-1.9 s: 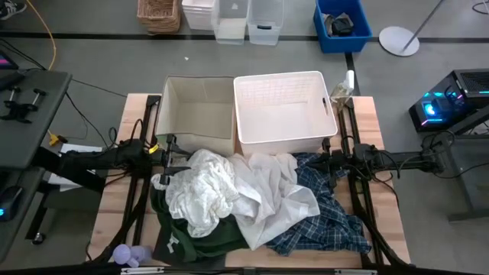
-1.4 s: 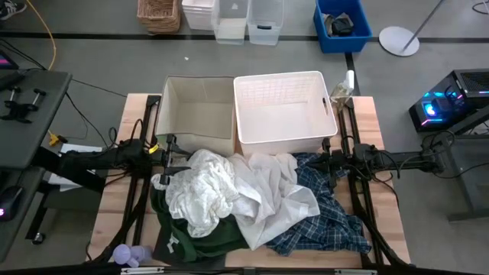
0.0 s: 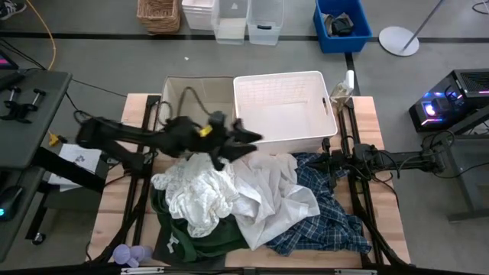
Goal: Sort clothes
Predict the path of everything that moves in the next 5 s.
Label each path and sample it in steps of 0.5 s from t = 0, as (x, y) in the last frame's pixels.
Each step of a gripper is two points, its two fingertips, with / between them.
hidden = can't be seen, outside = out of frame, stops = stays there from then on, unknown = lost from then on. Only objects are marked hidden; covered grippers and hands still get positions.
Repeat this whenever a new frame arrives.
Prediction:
blue plaid garment: (319, 212) (319, 212) (319, 212) (319, 212) (315, 214) (311, 215) (285, 171) (253, 134) (245, 149) (249, 156) (249, 156)
smooth white shirt: (270, 197) (270, 197) (270, 197) (270, 197) (267, 190) (262, 182) (258, 183) (257, 190) stops
left gripper: (262, 137)/(257, 148) (298, 183)/(292, 193) (300, 208)/(294, 216) (293, 228)/(289, 232) (295, 211)/(292, 214) (299, 185)/(297, 188) (238, 92)/(238, 96) (180, 33)/(179, 37) (197, 83)/(195, 85) (212, 101)/(206, 105) (214, 128)/(206, 140)

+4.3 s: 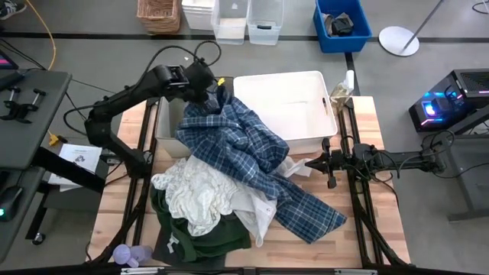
blue plaid garment: (249, 156) (249, 156) (249, 156) (247, 153) (236, 138) (212, 120) (189, 117) (199, 130) (204, 131) stops
left gripper: (215, 106)/(212, 108) (211, 107)/(202, 115) (220, 151)/(215, 166) (230, 150)/(227, 161) (213, 116)/(212, 122) (180, 90)/(179, 93) (170, 99)/(169, 102) (210, 129)/(209, 133) (213, 127)/(210, 135) (211, 122)/(206, 137) (208, 146)/(203, 159)

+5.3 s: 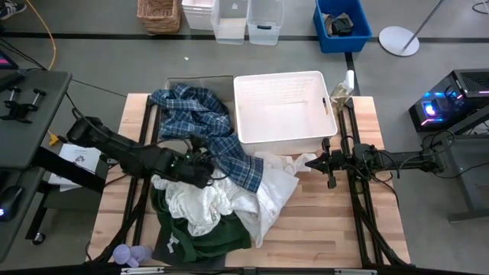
blue plaid garment: (205, 131) (205, 131) (203, 126) (202, 121) (200, 117) stops
dark green garment: (199, 228) (199, 228) (199, 228) (199, 228) (199, 228) (199, 228) (199, 228) (199, 228) (188, 172) (174, 103) (198, 125)
crumpled white garment: (197, 190) (197, 190) (197, 190) (197, 190) (197, 190) (197, 190) (197, 190) (197, 190) (201, 178) (205, 162) (202, 175)
left gripper: (206, 160)/(201, 172) (218, 158)/(216, 161) (211, 146)/(209, 149) (205, 133)/(203, 137) (198, 134)/(194, 139) (189, 187)/(180, 194) (179, 240)/(166, 249) (177, 246)/(171, 251) (149, 138)/(147, 141) (115, 4)/(116, 6) (246, 43)/(246, 46)

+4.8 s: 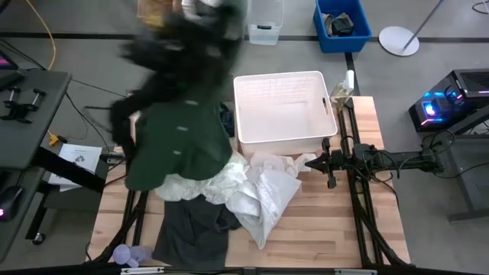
dark green garment: (186, 118) (216, 136) (229, 142) (228, 143) (228, 143) (231, 142) (235, 140) (239, 138) (241, 121) (241, 139) (240, 156)
crumpled white garment: (202, 175) (202, 175) (202, 176) (202, 176) (202, 176) (202, 176) (202, 177) (202, 177) (212, 169) (212, 172) (212, 174)
left gripper: (227, 15)/(228, 18) (275, 84)/(274, 87) (296, 108)/(288, 118) (274, 113)/(264, 123) (216, 148)/(210, 162) (200, 157)/(196, 168) (197, 158)/(194, 165) (194, 159)/(193, 162) (212, 112)/(212, 115) (217, 133)/(217, 137) (224, 149)/(223, 155)

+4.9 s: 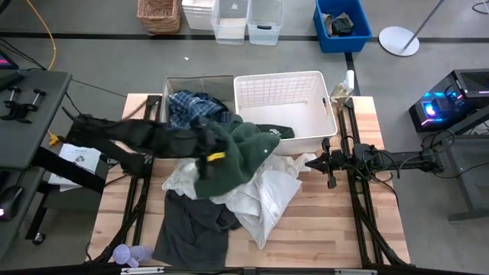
dark green garment: (241, 154) (237, 165) (237, 165) (243, 160) (275, 103) (278, 103) (274, 124) stops
left gripper: (222, 150)/(221, 154) (235, 146)/(233, 158) (241, 151)/(240, 158) (260, 142)/(259, 145) (264, 67)/(263, 70) (272, 80)/(269, 83) (270, 113)/(258, 125) (240, 156)/(231, 169) (224, 180)/(217, 194) (239, 152)/(233, 167) (260, 117)/(256, 130)

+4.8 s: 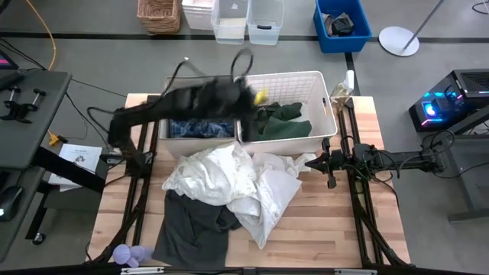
dark green garment: (274, 124) (273, 124) (273, 124) (272, 125) (245, 93) (193, 89) (199, 109) (200, 117) stops
left gripper: (258, 115)/(253, 130) (264, 120)/(260, 131) (269, 126)/(267, 132) (275, 131)/(274, 133) (231, 76)/(229, 79) (187, 74)/(185, 77) (209, 106)/(207, 109) (203, 123)/(199, 127) (205, 111)/(194, 121) (209, 125)/(198, 137) (221, 175)/(216, 187)

